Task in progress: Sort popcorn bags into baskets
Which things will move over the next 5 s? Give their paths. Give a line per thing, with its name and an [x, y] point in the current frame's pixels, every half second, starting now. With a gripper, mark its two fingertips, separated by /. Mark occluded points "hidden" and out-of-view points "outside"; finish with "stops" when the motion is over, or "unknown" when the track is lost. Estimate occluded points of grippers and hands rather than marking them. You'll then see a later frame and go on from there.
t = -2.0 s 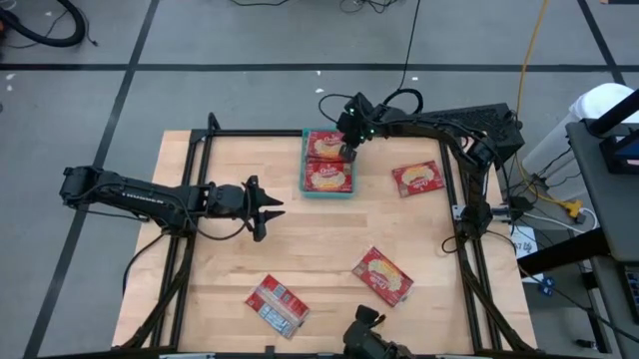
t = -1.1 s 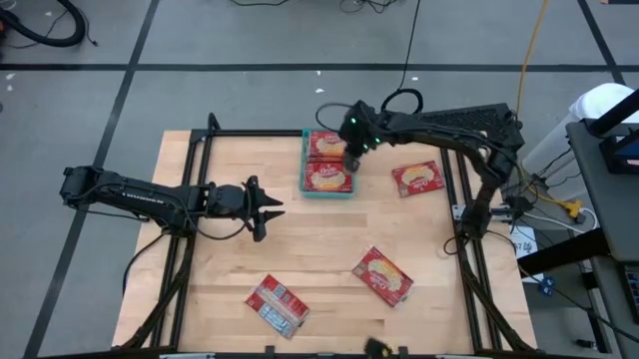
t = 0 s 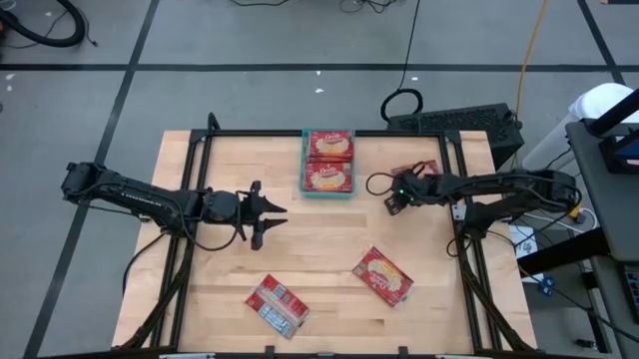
red popcorn bag: [415, 177] [409, 184] [409, 184] [410, 184] [411, 183] [411, 182] [411, 182] [414, 182] [385, 202] [371, 212] [369, 216]
robot's left gripper: [287, 211]/[288, 220] [287, 210]/[288, 219] [287, 210]/[288, 219] [287, 204]/[288, 213] [287, 203]/[288, 212] [287, 201]/[289, 210] [287, 200]/[289, 209] [288, 200]/[289, 209] [295, 201]/[296, 210] [330, 213]/[331, 233] [352, 217]/[350, 233]
robot's right gripper: [394, 199]/[404, 193] [385, 200]/[394, 192] [385, 200]/[392, 190] [386, 200]/[390, 192] [383, 199]/[383, 199] [389, 202]/[391, 198] [396, 200]/[403, 191] [393, 197]/[393, 197] [370, 217]/[370, 217] [361, 233]/[361, 233] [358, 235]/[358, 235]

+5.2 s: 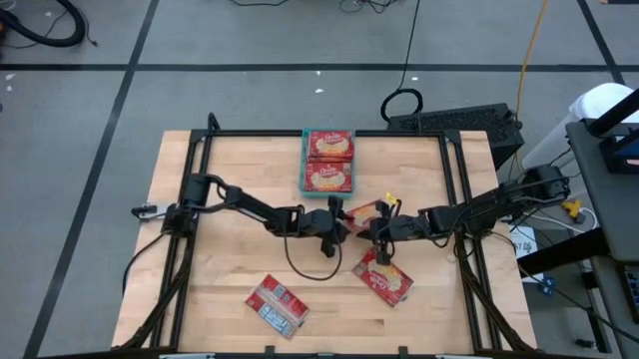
red popcorn bag: [368, 216] [350, 213] [332, 207] [318, 187] [305, 168] [307, 161] [313, 150] [322, 137] [325, 144] [326, 161] [327, 174]
robot's left gripper: [354, 218]/[352, 230] [343, 214]/[343, 214] [310, 206]/[310, 206] [293, 188]/[293, 188] [292, 177]/[292, 177] [296, 174]/[296, 175] [297, 175]/[297, 180] [278, 178]/[284, 188] [271, 193]/[274, 199] stops
robot's right gripper: [357, 235]/[357, 235] [355, 230]/[355, 228] [351, 218]/[352, 210] [333, 202]/[332, 200] [326, 175]/[324, 176] [316, 168]/[316, 168] [319, 157]/[319, 157] [337, 137]/[337, 137] [333, 143]/[333, 143] [335, 167]/[335, 167] [338, 172]/[338, 172]

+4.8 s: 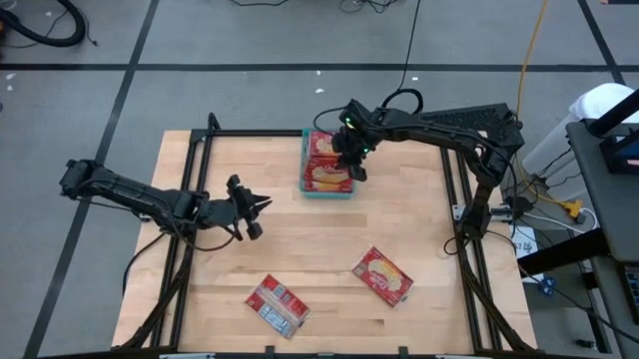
red popcorn bag: [278, 306] [278, 306] [278, 306] [278, 306] [278, 306] [278, 306] [277, 297] [276, 282] [273, 259] [274, 260] [280, 260]
robot's left gripper: [270, 198]/[272, 201] [273, 199]/[274, 202] [273, 199]/[274, 202] [273, 199]/[274, 202] [273, 201]/[275, 205] [276, 212]/[277, 215] [272, 261]/[268, 275] [271, 260]/[269, 276] [266, 223]/[267, 233] [251, 233]/[250, 249] [261, 241]/[259, 246]
robot's right gripper: [336, 168]/[336, 168] [336, 174]/[335, 172] [327, 162]/[327, 152] [336, 166]/[336, 165] [337, 163]/[337, 163] [334, 157]/[334, 157] [332, 210]/[332, 210] [333, 218]/[333, 218] [331, 204]/[331, 204] [330, 211]/[330, 211] [330, 210]/[330, 210]

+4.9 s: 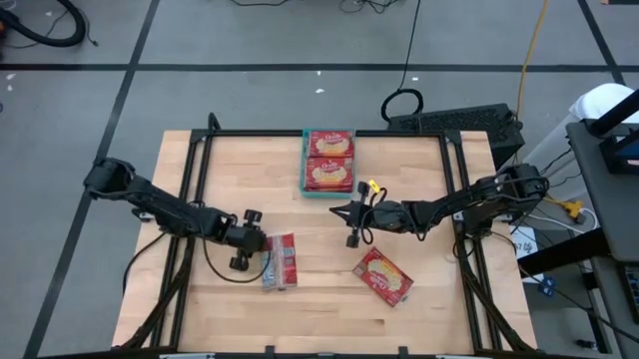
red popcorn bag: [279, 261] [287, 257] [298, 255] [303, 253] [307, 246] [314, 223] [316, 209] [315, 203] [312, 199] stops
robot's left gripper: [261, 238]/[258, 247] [264, 242]/[264, 242] [283, 234]/[283, 234] [290, 232]/[290, 232] [295, 227]/[295, 227] [291, 209]/[292, 212] [282, 213]/[283, 215] [285, 202]/[286, 204] [281, 198]/[284, 203] [280, 186]/[287, 193] [292, 187]/[293, 190]
robot's right gripper: [330, 210]/[330, 210] [330, 215]/[330, 215] [327, 239]/[328, 233] [317, 239]/[321, 229] [313, 251]/[315, 240] [316, 231]/[316, 230] [325, 216]/[325, 215] [323, 211]/[323, 210] [319, 206]/[318, 205] stops

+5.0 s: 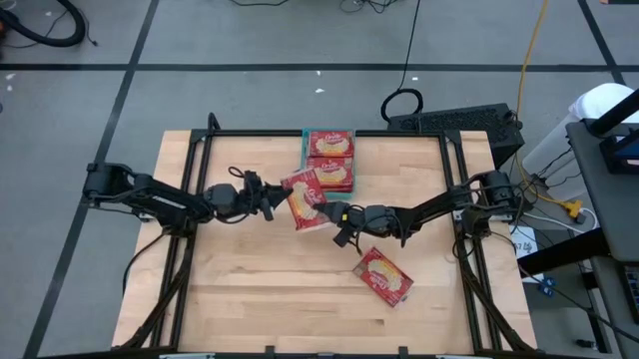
red popcorn bag: [307, 199] [292, 167] [283, 175] [282, 171] [281, 168] [281, 166] [292, 155] [315, 131] [329, 125] [329, 135] [329, 140]
robot's left gripper: [292, 187]/[293, 190] [278, 163]/[278, 163] [266, 166]/[266, 166] [255, 167]/[255, 167] [254, 160]/[254, 161] [262, 167]/[262, 168] [266, 158]/[268, 164] [273, 161]/[279, 171] [276, 167]/[280, 175] stops
robot's right gripper: [314, 205]/[314, 205] [320, 198]/[321, 193] [314, 201]/[318, 193] [310, 194]/[312, 186] [304, 183]/[306, 172] [299, 174]/[299, 167] [307, 158]/[307, 157] [333, 128]/[333, 127] [344, 125]/[344, 125] [342, 132]/[342, 131] [340, 132]/[340, 130]

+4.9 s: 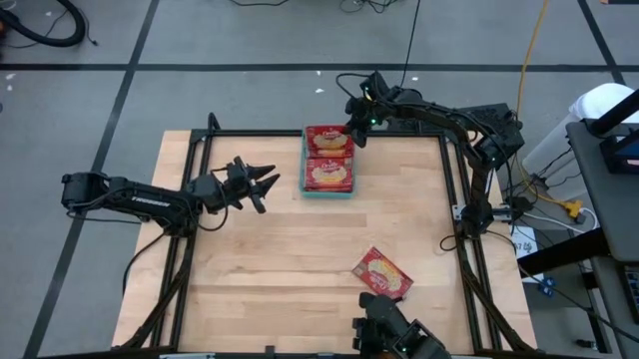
robot's left gripper: [276, 167]/[280, 175] [276, 167]/[280, 175] [276, 168]/[280, 176] [276, 168]/[280, 176] [276, 168]/[280, 176] [276, 169]/[281, 177] [277, 171]/[281, 179] [278, 173]/[281, 181] [277, 172]/[281, 180] [278, 175]/[282, 183] [282, 196]/[284, 205]
robot's right gripper: [341, 132]/[341, 131] [340, 132]/[341, 128] [333, 149]/[334, 143] [332, 163]/[333, 160] [341, 148]/[341, 147] [341, 138]/[342, 137] [343, 148]/[344, 147] [332, 140]/[333, 139] [321, 149]/[322, 147] [320, 146]/[321, 144] [355, 202]/[356, 200]

